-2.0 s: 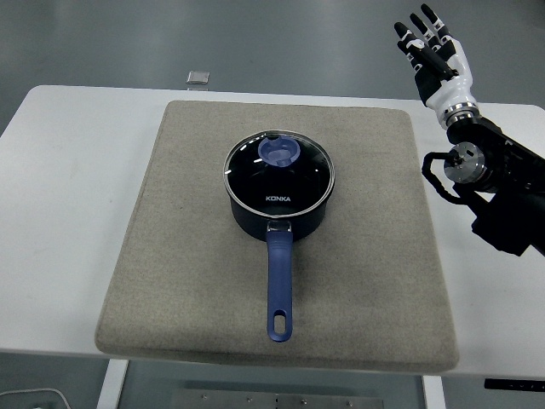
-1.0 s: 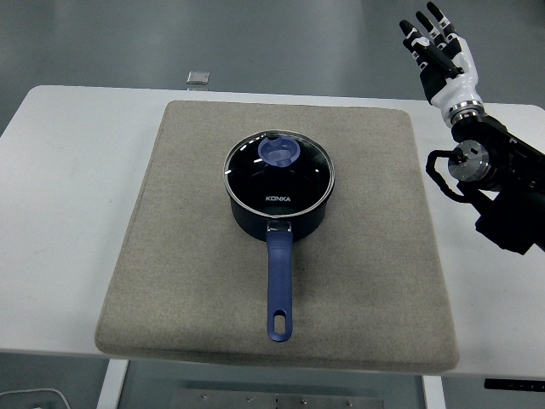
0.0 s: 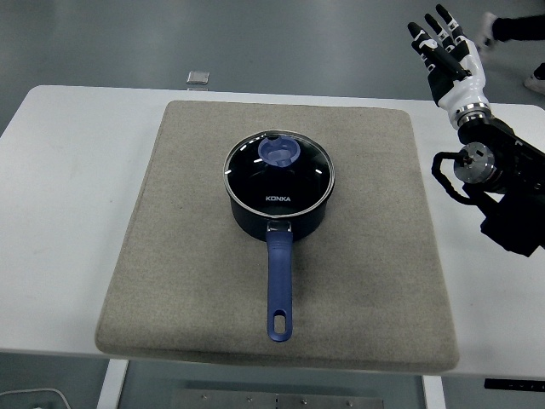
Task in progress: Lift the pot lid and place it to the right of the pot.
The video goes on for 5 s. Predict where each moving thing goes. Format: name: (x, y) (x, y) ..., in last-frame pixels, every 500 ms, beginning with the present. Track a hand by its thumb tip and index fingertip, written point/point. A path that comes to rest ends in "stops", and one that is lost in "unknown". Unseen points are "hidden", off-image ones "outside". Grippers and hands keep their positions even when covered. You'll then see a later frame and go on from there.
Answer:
white and black robot hand: (411, 26)/(439, 7) (414, 24)/(442, 3) (441, 7)/(464, 1) outside outside (313, 17)/(272, 0) (287, 89)/(223, 31) (275, 148)/(207, 101) (274, 167)/(208, 132) (279, 173)/(214, 141) (289, 175)/(225, 145)

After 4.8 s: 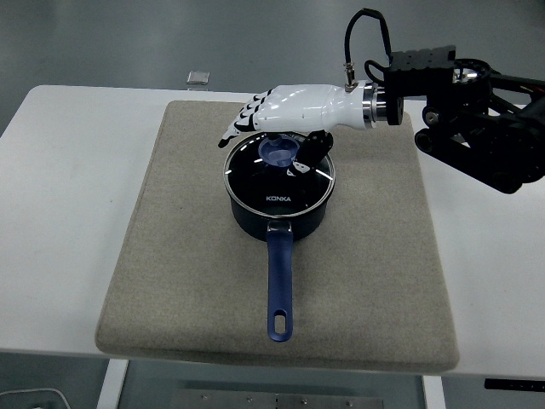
glass pot lid with blue knob: (279, 173) (279, 173) (279, 173) (278, 173) (278, 173) (276, 173) (275, 170) (277, 166) (277, 148) (301, 109) (339, 102)
white and black robot hand: (284, 176)/(220, 146) (296, 173)/(232, 145) (301, 173)/(240, 144) (302, 173)/(246, 144) (300, 173)/(249, 149) (296, 173)/(248, 154) (292, 168)/(246, 149) (293, 164)/(248, 145) (295, 145)/(249, 128) (310, 107)/(273, 91) (344, 101)/(313, 86)

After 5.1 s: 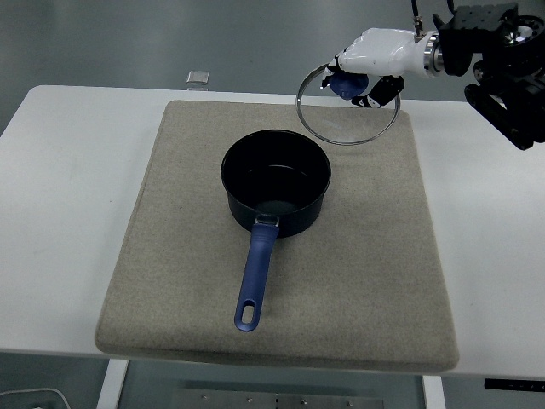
glass pot lid with blue knob: (348, 102) (365, 118) (373, 133) (372, 143) (367, 152) (363, 155) (362, 159) (359, 159) stops
white and black robot hand: (353, 101)/(322, 87) (368, 118)/(339, 103) (375, 131)/(348, 117) (375, 142)/(347, 127) (369, 151)/(344, 135) (365, 154)/(340, 138) (364, 158)/(339, 141) (361, 158)/(337, 141) (366, 167)/(333, 136) (375, 155)/(337, 122) (375, 138)/(334, 101)

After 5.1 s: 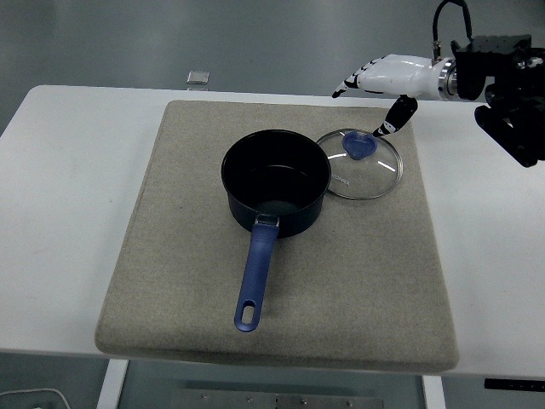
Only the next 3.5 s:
white and black robot hand: (374, 135)/(333, 96) (343, 80)/(317, 20) (344, 11)/(357, 0) (358, 3)/(385, 0) (363, 7)/(393, 0) (364, 17)/(396, 0) (379, 18)/(408, 0) (377, 29)/(408, 4)

